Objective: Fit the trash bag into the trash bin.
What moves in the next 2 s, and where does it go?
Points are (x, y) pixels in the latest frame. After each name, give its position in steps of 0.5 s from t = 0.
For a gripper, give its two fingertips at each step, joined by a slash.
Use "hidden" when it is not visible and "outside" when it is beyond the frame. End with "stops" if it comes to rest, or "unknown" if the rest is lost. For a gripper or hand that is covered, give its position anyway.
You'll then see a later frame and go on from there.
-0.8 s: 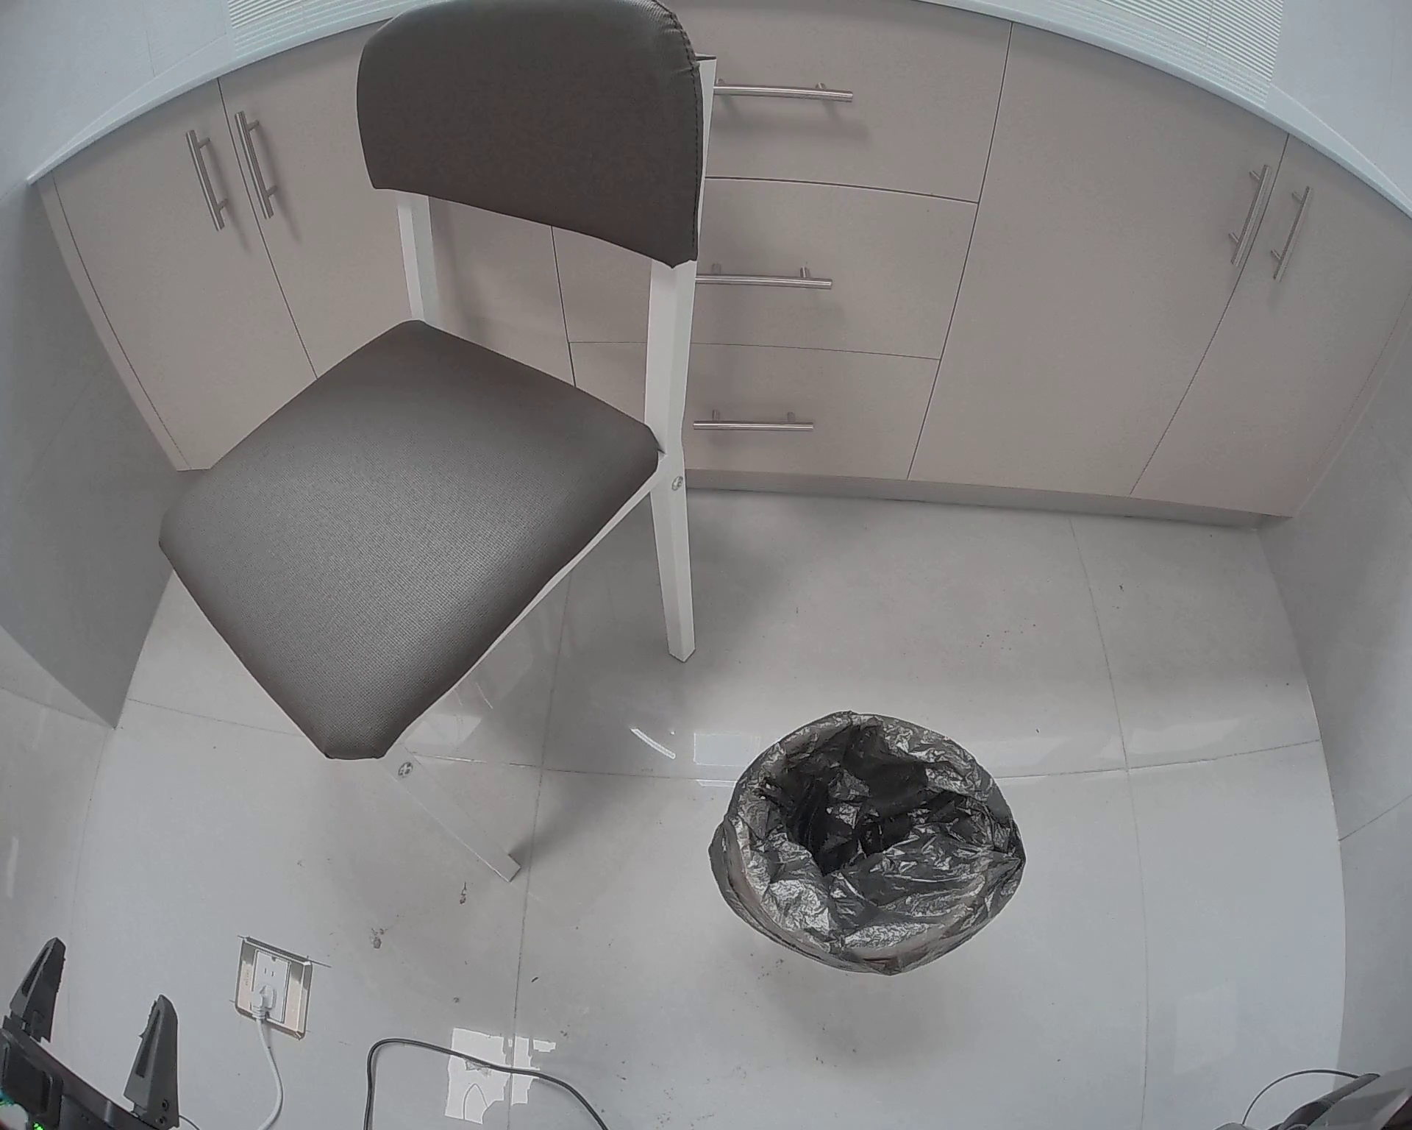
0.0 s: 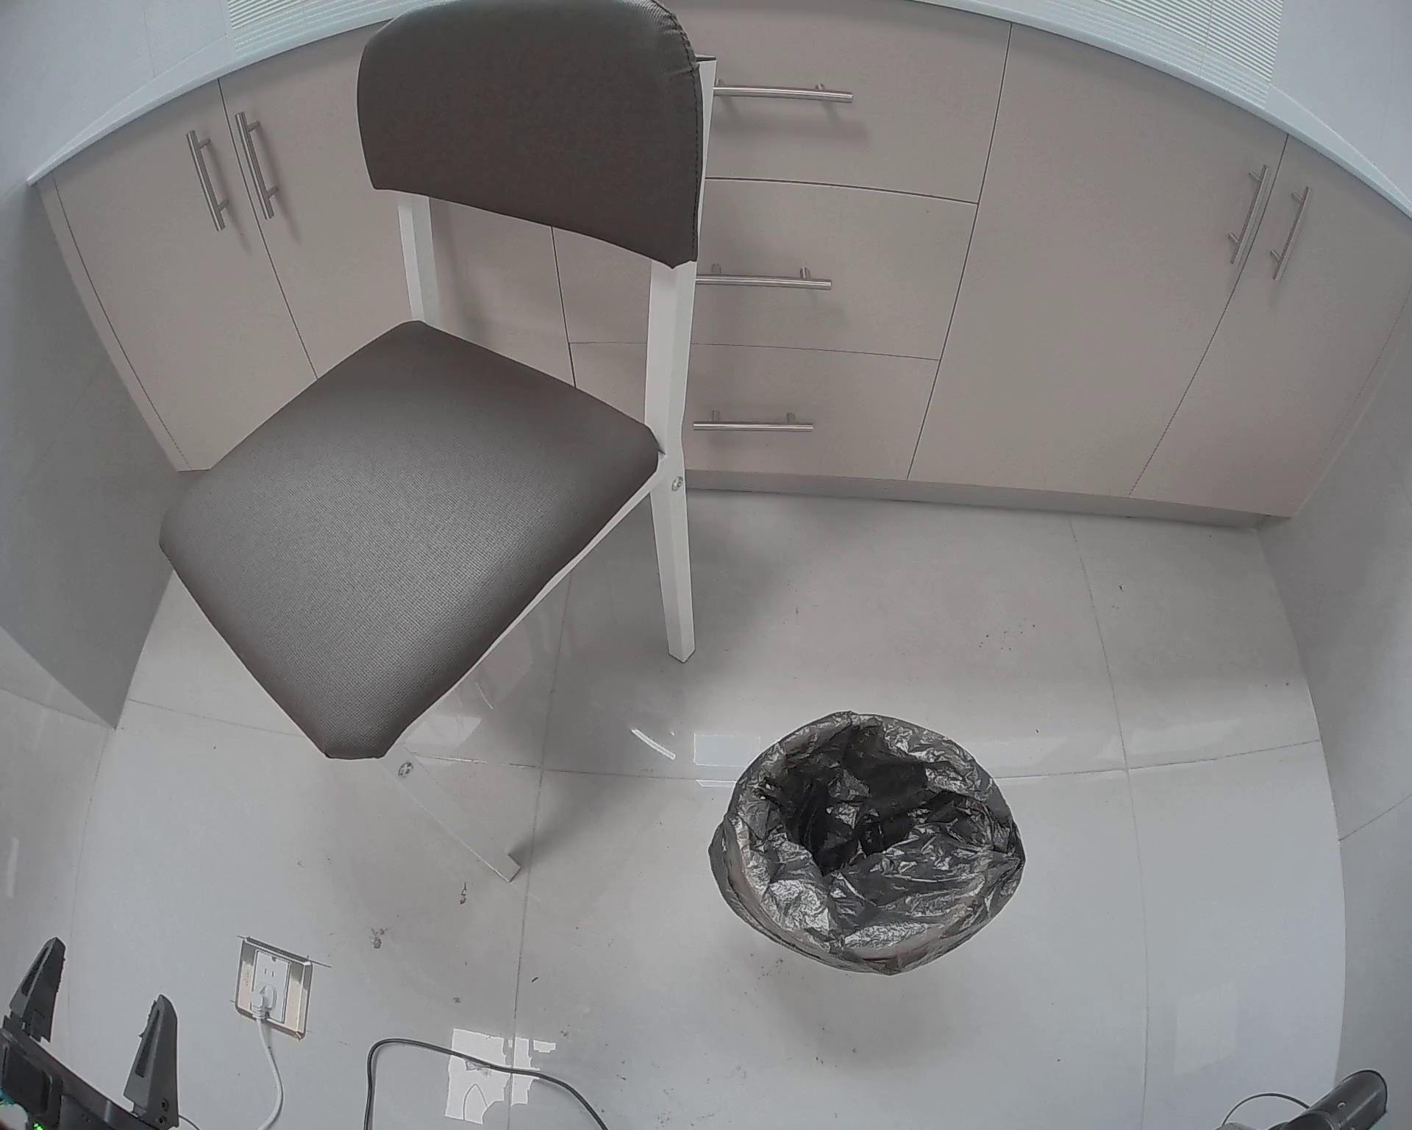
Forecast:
robot's right gripper: outside outside outside (1332, 950)/(1406, 899) (1320, 959)/(1395, 908)

